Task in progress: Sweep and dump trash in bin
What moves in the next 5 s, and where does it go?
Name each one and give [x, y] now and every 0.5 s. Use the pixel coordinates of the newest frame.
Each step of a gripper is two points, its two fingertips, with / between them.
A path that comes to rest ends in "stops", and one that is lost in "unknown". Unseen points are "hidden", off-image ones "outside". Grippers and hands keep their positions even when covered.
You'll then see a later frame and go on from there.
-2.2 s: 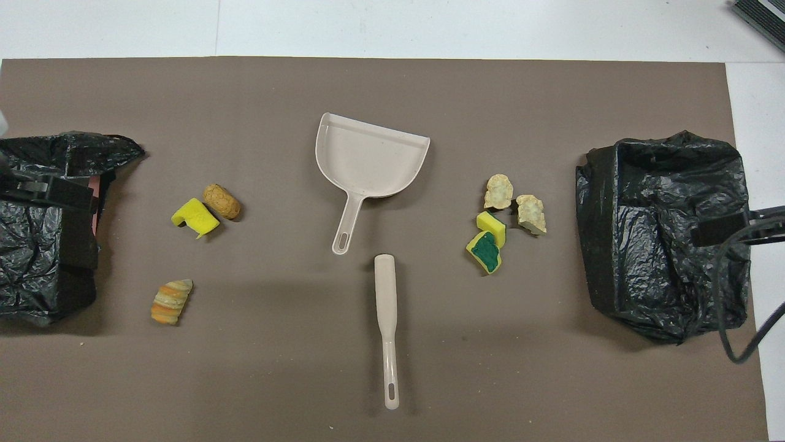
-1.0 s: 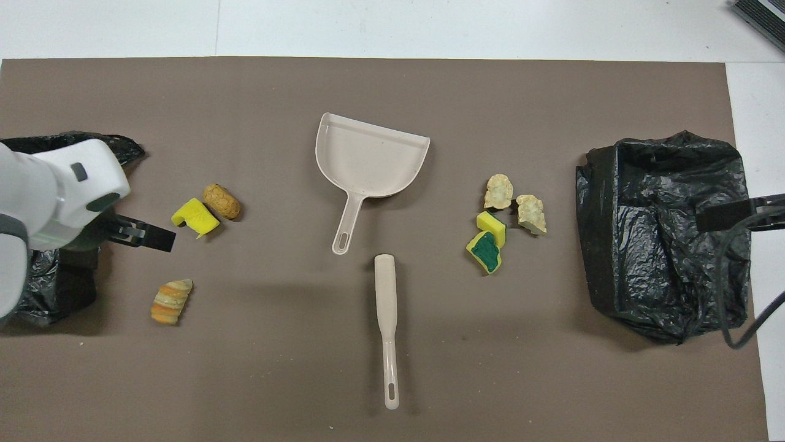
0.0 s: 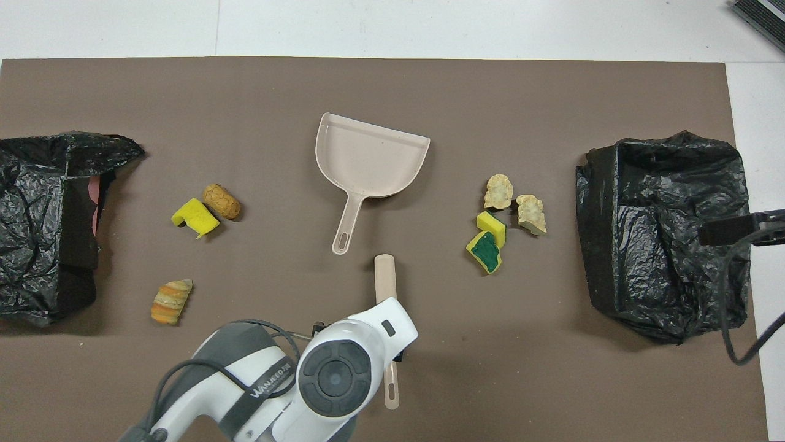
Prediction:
beige hand brush: [388, 324] [388, 324] [388, 324] [390, 323] [387, 322] [346, 321] [259, 314] [180, 311] [155, 322] [167, 309] [188, 299]
striped croissant piece: [172, 301] [172, 301] [172, 301] [172, 301] [172, 301] [172, 301] [172, 301] hidden hidden [194, 276] [220, 263]
robot's left gripper: [384, 337]/[336, 327] [415, 360]/[369, 353] [413, 363]/[372, 357] [405, 358]/[379, 354] [386, 351]/[373, 351] [341, 358]/[327, 362] [261, 333]/[247, 339] [198, 329]/[185, 338] [165, 358]/[151, 365] [185, 333]/[170, 337] [191, 325]/[176, 326]
robot's right gripper: [776, 229]/[706, 234] [757, 240]/[691, 245] [758, 240]/[691, 245] [758, 240]/[691, 246] [758, 240]/[691, 246] [753, 242]/[686, 247] [663, 241]/[596, 239] [533, 219]/[477, 204] [426, 198]/[380, 182] [379, 221]/[334, 210] [374, 227]/[339, 220]

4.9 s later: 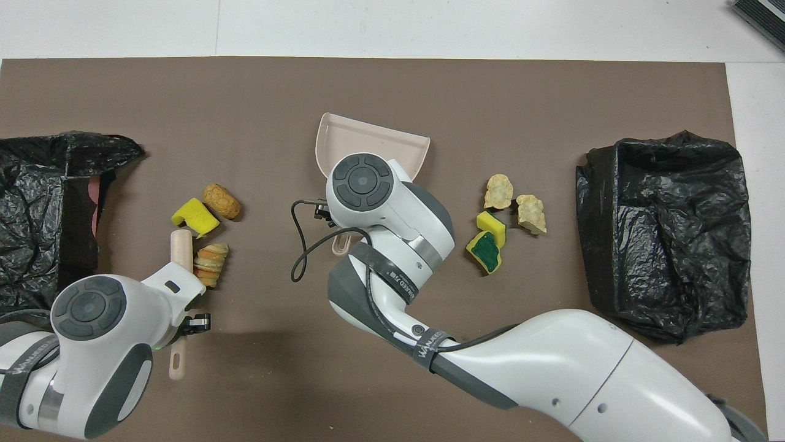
beige dustpan: [369, 166] [366, 166] [388, 168] [387, 201] [364, 237] [361, 249] [360, 251] [364, 256] [365, 258] [368, 265] [366, 269]
beige hand brush: [179, 298] [209, 302] [221, 286] [196, 251] [170, 215] [188, 230] [225, 253] [281, 269] [322, 282] [258, 287] [226, 307]
yellow sponge piece: [195, 217] [216, 225] [241, 217] [252, 213] [266, 221] [268, 221] [287, 229] [325, 256] [363, 278] [360, 294] [358, 298]
brown nugget: [222, 200] [226, 199] [226, 198] [226, 196] [228, 197] [237, 200] [271, 209] [327, 229] [377, 248] [383, 254] [380, 256]
striped croissant piece: [210, 264] [244, 260] [269, 265] [269, 265] [269, 265] [269, 266] [274, 271] [292, 280] hidden [282, 289] [281, 290]
robot's left gripper: [189, 326]/[175, 328] [211, 329]/[197, 328] [234, 316]/[220, 315] [191, 288]/[176, 286] [162, 244]/[149, 240] [179, 258]/[167, 254] [215, 281]/[203, 275] [294, 309]/[282, 305] [333, 317]/[320, 314] [264, 313]/[250, 314] [231, 336]/[217, 339]
robot's right gripper: [378, 226]/[334, 218] [361, 227]/[345, 225] [427, 211]/[411, 216] [473, 239]/[465, 254] [435, 260]/[429, 275] [432, 267]/[426, 282] [431, 268]/[425, 283] [435, 278]/[430, 293] stops

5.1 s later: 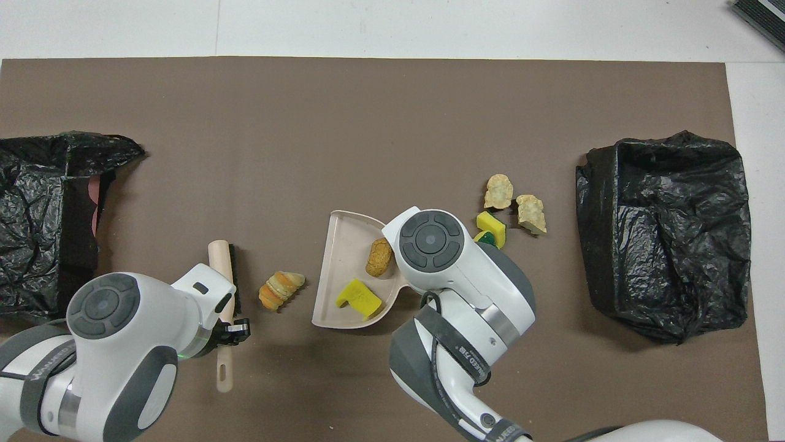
beige dustpan: [365, 269] [365, 269] [365, 269] [380, 262] [458, 243] [606, 222] [718, 238] [743, 257] [734, 254] [748, 238] [618, 193]
beige hand brush: [222, 311] [300, 307] [324, 289] [293, 277] [290, 286] [337, 324] [352, 345] [351, 351] stops
yellow sponge piece: [358, 298] [361, 298] [369, 294] [383, 287] [456, 271] [596, 254] [698, 270] [699, 285] [664, 290] [681, 303] hidden
brown nugget: [379, 257] [379, 257] [384, 256] [400, 249] [481, 231] [627, 214] [733, 224] [701, 240] [662, 249] [654, 282] hidden
striped croissant piece: [281, 290] [331, 270] [359, 256] [375, 247] [451, 226] [588, 205] [683, 221] [659, 239] [634, 233] [637, 233] [640, 236]
robot's left gripper: [234, 337]/[220, 340] [302, 336]/[289, 337] [346, 318]/[333, 318] [286, 297]/[273, 298] [287, 304]/[274, 305] [347, 352]/[334, 354] [361, 373]/[348, 375] [370, 372]/[340, 376] [360, 312]/[312, 321] [293, 243]/[237, 246] [202, 196]/[145, 193]
robot's right gripper: [436, 273]/[434, 289] [436, 273]/[434, 289] [436, 273]/[434, 289] [438, 272]/[436, 288] [520, 257]/[514, 275] [710, 248]/[702, 266] outside outside outside outside [724, 241]/[709, 259]

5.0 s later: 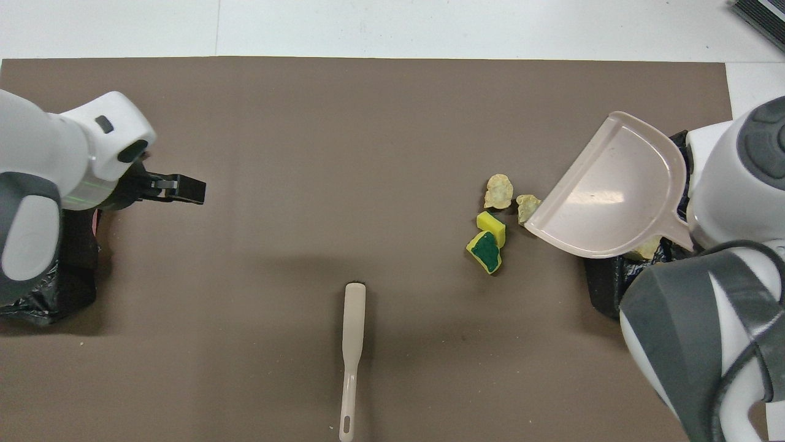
beige dustpan: [619, 193] [495, 170] [392, 153] [362, 162] [361, 162] [361, 162] [361, 162] [361, 162] [361, 162] [361, 162] [355, 159]
beige hand brush: [352, 354] [352, 354] [352, 354] [352, 354] [352, 354] [352, 354] [352, 354] [352, 354] [354, 353] [367, 352] [423, 332]
robot's left gripper: [203, 197]/[146, 194] [106, 198]/[47, 199] [76, 220]/[10, 223] [77, 229]/[12, 227] [84, 231]/[19, 227] [150, 226]/[89, 213] [243, 212]/[192, 193] [332, 218]/[287, 202] [368, 224]/[325, 213] [365, 215]/[339, 208] [357, 217]/[343, 214]
robot's right gripper: [726, 240]/[710, 259] [531, 243]/[511, 247] [384, 218]/[368, 215] [357, 222]/[342, 220] [375, 229]/[328, 224] [375, 321]/[324, 317] [379, 368]/[333, 365] [378, 387]/[331, 384] [374, 391]/[340, 390] [372, 386]/[360, 387] [429, 379]/[416, 380]

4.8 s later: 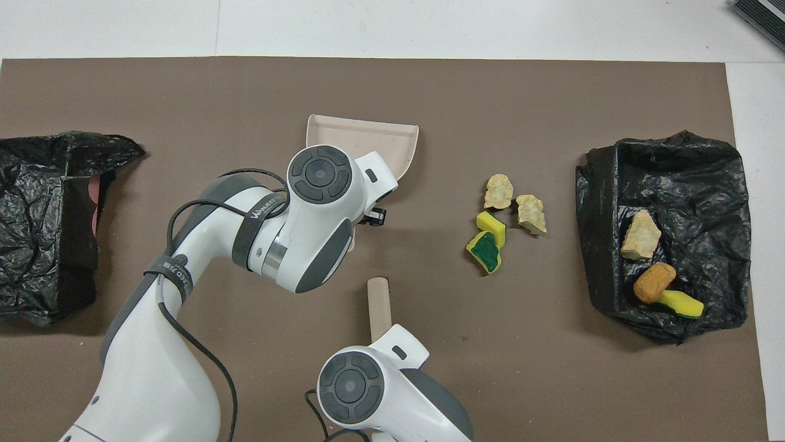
beige dustpan: [361, 162] [348, 156] [326, 157] [332, 189] [356, 229] [368, 255] [375, 254] [375, 253] [375, 252] [375, 252] [369, 238]
beige hand brush: [383, 350] [475, 310] [566, 252] [566, 241] [531, 253] [505, 260] [457, 268] [485, 241] [499, 220] [457, 243] [429, 256]
rounded pale pastry piece: [498, 192] [498, 192] [498, 192] [498, 192] [485, 192] [471, 193] [456, 192] [455, 192] [455, 193] [415, 213] [390, 214]
pastry piece with orange crust: [531, 214] [531, 214] [531, 214] [530, 214] [502, 225] [476, 231] [425, 239] [403, 234] [393, 232] [385, 246] [380, 243]
small yellow sponge piece: [492, 227] [492, 227] [492, 227] [492, 227] [480, 231] [455, 243] [407, 269] [382, 248] [363, 237] [356, 243] [353, 236]
green and yellow sponge piece: [485, 252] [485, 252] [485, 252] [485, 252] [475, 256] [459, 266] [429, 281] [393, 280] [379, 279] [382, 283] [382, 273]
robot's left gripper: [364, 218]/[338, 212] [347, 212]/[332, 209] [291, 206]/[277, 199] [279, 234]/[267, 223] [290, 259]/[285, 243] [304, 282]/[300, 267] [314, 287]/[308, 272] [314, 286]/[309, 271] [313, 285]/[308, 270] [313, 285]/[308, 270] [310, 274]/[304, 259]
robot's right gripper: [390, 384]/[377, 385] [483, 352]/[468, 352] [582, 281]/[568, 283] [585, 263]/[572, 266] [539, 281]/[526, 284] [528, 286]/[515, 289] [465, 301]/[453, 302] [454, 293]/[441, 293] [549, 231]/[536, 236] [473, 266]/[462, 271] [439, 293]/[428, 297]

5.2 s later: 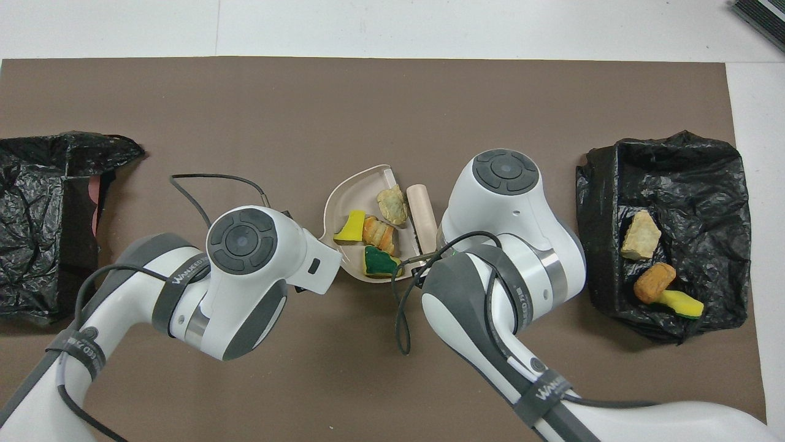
beige dustpan: [365, 228] [357, 210] [314, 189] [236, 186] [140, 205] [40, 220] [0, 219] hidden hidden hidden hidden
beige hand brush: [430, 252] [489, 264] [459, 302] [389, 321] [379, 325] stops
rounded pale pastry piece: [391, 205] [381, 190] [340, 166] [269, 165] [175, 184] [72, 198] [20, 199] [15, 218] [31, 219] stops
pastry piece with orange crust: [379, 235] [370, 219] [326, 198] [251, 196] [156, 214] [55, 229] [12, 224] [44, 202] [51, 196] stops
small yellow sponge piece: [351, 227] [341, 211] [298, 188] [223, 183] [129, 199] [38, 214] hidden hidden [4, 212] [4, 236] [4, 236]
green and yellow sponge piece: [381, 263] [372, 248] [327, 228] [246, 228] [147, 248] [44, 263] [1, 264] hidden hidden hidden hidden
robot's left gripper: [305, 258]/[300, 243] [298, 244]/[293, 229] [240, 214]/[236, 198] [151, 203]/[151, 185] [55, 221]/[56, 203] outside outside outside outside outside outside
robot's right gripper: [450, 286]/[437, 289] [510, 302]/[495, 304] [477, 356]/[462, 357] [386, 360]/[373, 360] [388, 360]/[375, 360] [389, 358]/[373, 358] [412, 334]/[368, 339] [523, 241]/[473, 237] [648, 195]/[590, 195] [756, 222]/[685, 223] [768, 224]/[697, 227]

